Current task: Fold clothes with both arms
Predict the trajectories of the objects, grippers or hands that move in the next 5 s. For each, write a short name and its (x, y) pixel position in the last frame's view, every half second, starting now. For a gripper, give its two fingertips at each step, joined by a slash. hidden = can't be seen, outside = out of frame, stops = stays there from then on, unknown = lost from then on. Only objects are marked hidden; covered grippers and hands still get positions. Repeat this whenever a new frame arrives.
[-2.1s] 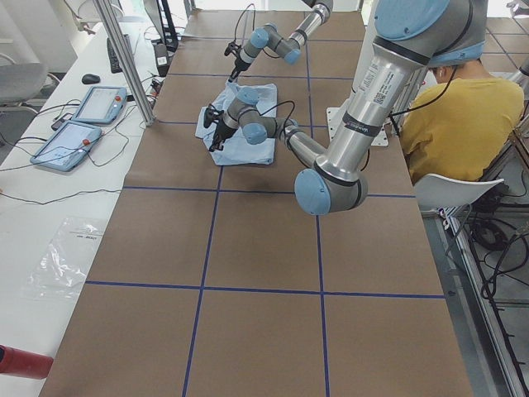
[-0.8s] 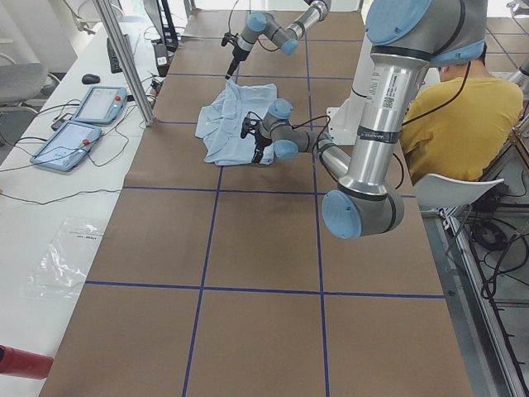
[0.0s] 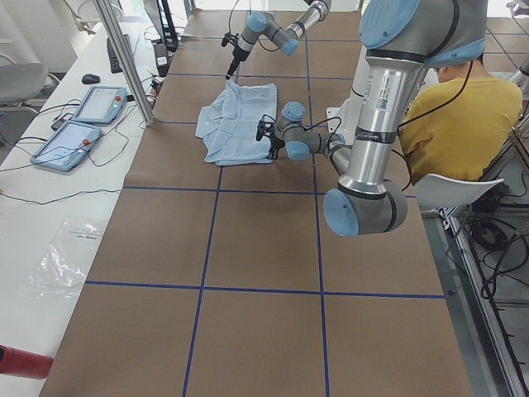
light blue shirt: (240, 125) (236, 132) (230, 141) (218, 153) (206, 165) (204, 167) (204, 167) (204, 167) (204, 167) (215, 157) (226, 146)
robot's left gripper: (269, 160)/(271, 151) (265, 157)/(265, 157) (213, 182)/(214, 182) (159, 178)/(159, 178) (145, 179)/(148, 175) (152, 182)/(162, 167) (153, 181)/(164, 166) (153, 181)/(164, 167) (154, 183)/(164, 168) (155, 183)/(166, 168) (159, 183)/(170, 167)
robot's right gripper: (227, 80)/(232, 71) (227, 80)/(232, 71) (230, 82)/(235, 74) (234, 86)/(239, 79) (234, 98)/(240, 91) (223, 116)/(233, 110) (220, 127)/(229, 123) (220, 132)/(228, 128) (220, 133)/(226, 130) (227, 128)/(228, 127) (245, 108)/(246, 108)

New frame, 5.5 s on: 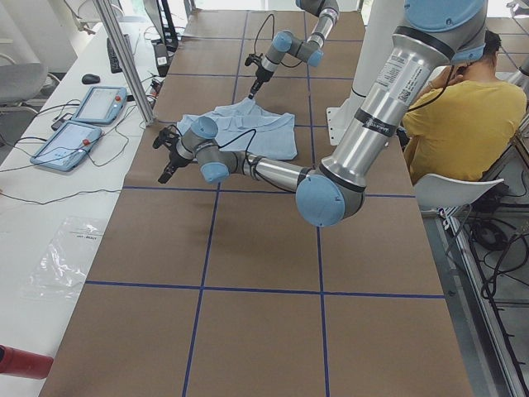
robot's left gripper: (161, 181)/(171, 166) (162, 181)/(172, 166) (162, 182)/(173, 166) (165, 182)/(175, 167) (165, 183)/(176, 167) (165, 182)/(176, 167) (165, 182)/(176, 166) (165, 182)/(176, 167) (166, 183)/(176, 167) (167, 184)/(177, 167) (180, 175)/(188, 157)
robot's right gripper: (250, 99)/(250, 98) (248, 95)/(248, 95) (247, 96)/(249, 92) (255, 106)/(256, 94) (270, 120)/(267, 106) (274, 120)/(270, 110) (275, 121)/(271, 111) (274, 120)/(270, 111) (267, 108)/(265, 104) (268, 90)/(265, 83) (263, 94)/(260, 81)

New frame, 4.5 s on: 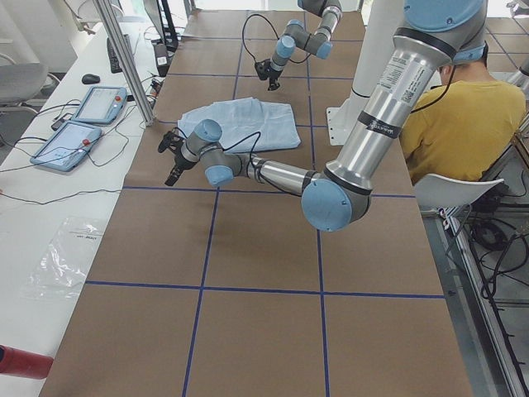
robot's left gripper: (167, 184)/(177, 167) (184, 172)/(191, 155) (246, 149)/(248, 131) (280, 147)/(279, 130) (293, 147)/(291, 136) (294, 148)/(293, 140) (293, 149)/(292, 141) (293, 150)/(292, 141) (294, 149)/(293, 141) (293, 143)/(293, 143) (293, 141)/(293, 141)
robot's right gripper: (269, 90)/(265, 82) (262, 94)/(259, 82) (261, 89)/(261, 83) (262, 86)/(264, 80) (262, 86)/(263, 80) (262, 86)/(263, 80) (262, 86)/(263, 80) (262, 86)/(263, 80) (262, 86)/(263, 81) (262, 86)/(264, 81) (271, 98)/(278, 93)

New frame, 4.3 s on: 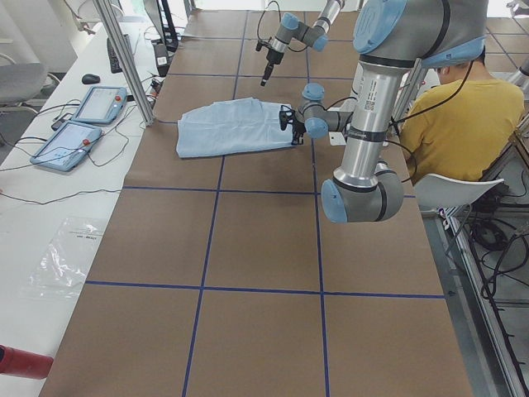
light blue shirt: (237, 127) (237, 127) (237, 127) (236, 127) (236, 127) (236, 127) (237, 127) (237, 126) (243, 124) (260, 121) (256, 123)
robot's left gripper: (293, 144)/(293, 144) (293, 141)/(293, 141) (293, 140)/(293, 140) (293, 139)/(293, 139) (293, 138)/(293, 138) (293, 138)/(293, 138) (293, 138)/(293, 137) (293, 136)/(293, 136) (298, 119)/(298, 119) (313, 98)/(313, 98) (295, 106)/(295, 106)
robot's right gripper: (262, 86)/(263, 81) (263, 90)/(268, 85) (282, 107)/(290, 103) (286, 114)/(295, 109) (284, 116)/(293, 112) (282, 115)/(289, 112) (281, 115)/(286, 114) (281, 114)/(281, 114) (288, 97)/(288, 97) (302, 80)/(302, 80) (281, 90)/(281, 90)

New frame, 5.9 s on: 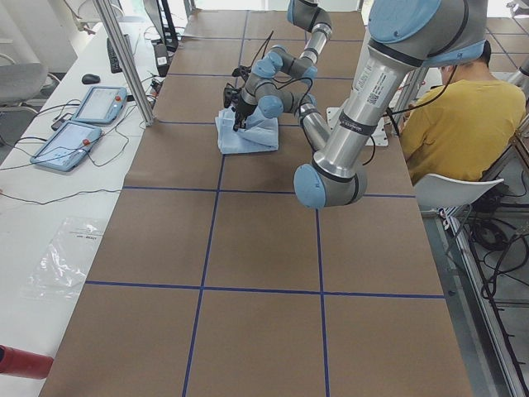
robot's left gripper: (235, 130)/(235, 130) (223, 140)/(223, 140) (221, 144)/(221, 141) (226, 143)/(228, 128) (228, 155)/(230, 141) (202, 158)/(204, 145) (184, 161)/(188, 147) (194, 160)/(199, 144) stops
robot's right gripper: (233, 110)/(234, 110) (228, 115)/(228, 114) (222, 116)/(226, 114) (216, 108)/(224, 100) (219, 96)/(224, 88) (219, 96)/(225, 87) (221, 97)/(227, 89) (223, 109)/(228, 101) (224, 116)/(227, 111) stops

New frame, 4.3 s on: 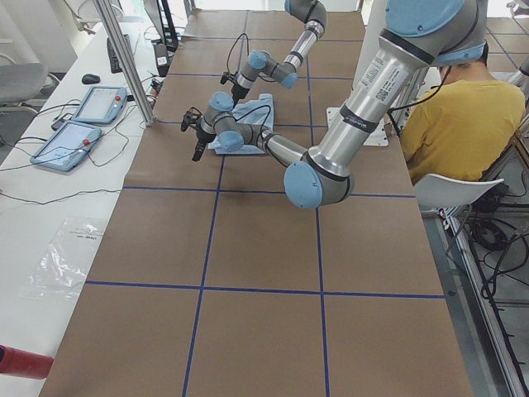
robot's left gripper: (195, 160)/(200, 145) (194, 160)/(200, 145) (194, 160)/(200, 145) (194, 160)/(200, 145) (195, 158)/(200, 143) (195, 157)/(200, 142) (195, 157)/(200, 142) (195, 157)/(200, 142) (195, 157)/(200, 142) (197, 154)/(202, 139) (215, 148)/(224, 133)
robot's right gripper: (225, 118)/(228, 112) (223, 117)/(226, 112) (222, 117)/(224, 112) (220, 116)/(222, 111) (218, 117)/(220, 113) (220, 118)/(221, 114) (220, 117)/(221, 114) (218, 114)/(218, 114) (216, 109)/(216, 109) (212, 109)/(214, 103) (210, 77)/(214, 68)

